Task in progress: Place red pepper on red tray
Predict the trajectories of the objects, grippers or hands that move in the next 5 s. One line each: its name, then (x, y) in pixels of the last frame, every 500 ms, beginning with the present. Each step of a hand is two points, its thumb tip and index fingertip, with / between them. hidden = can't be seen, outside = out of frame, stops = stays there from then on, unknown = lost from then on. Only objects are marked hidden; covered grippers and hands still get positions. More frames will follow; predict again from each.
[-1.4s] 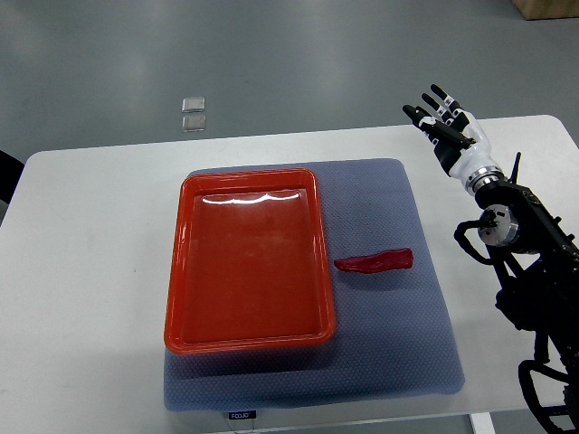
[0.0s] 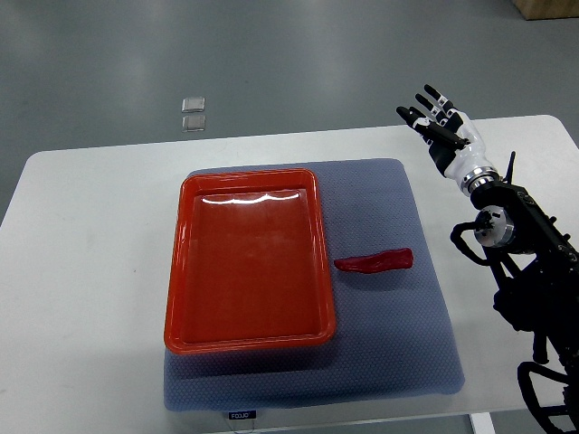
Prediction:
red pepper: (376, 261) (376, 261) (376, 261) (376, 261) (376, 261) (376, 261) (376, 261) (380, 248) (344, 207) (265, 215) (260, 230)
white and black robot hand: (416, 127)/(426, 87) (422, 118)/(432, 77) (387, 108)/(409, 63) (385, 177)/(364, 113) (407, 256)/(362, 209) (401, 279)/(360, 250) (394, 276)/(357, 250) (393, 258)/(369, 242) (356, 217)/(333, 202) (283, 213)/(260, 198) (297, 185)/(276, 156)

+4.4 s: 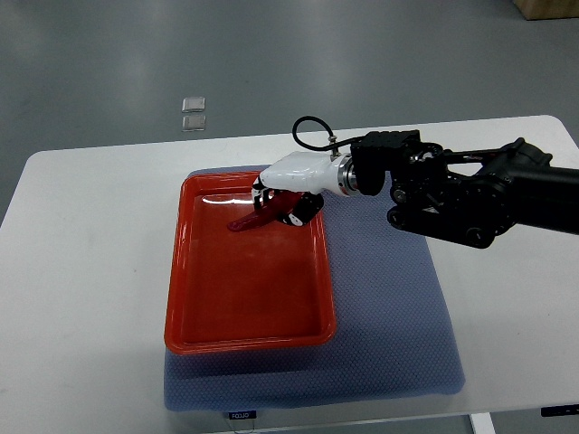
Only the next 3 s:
red pepper: (266, 212) (261, 227) (256, 242) (252, 254) stops
white and black robot hand: (280, 219)/(257, 207) (294, 190)/(273, 164) (308, 162)/(289, 122) (328, 134)/(316, 84) (371, 114)/(381, 74) (407, 121)/(413, 77) (425, 108)/(439, 54)

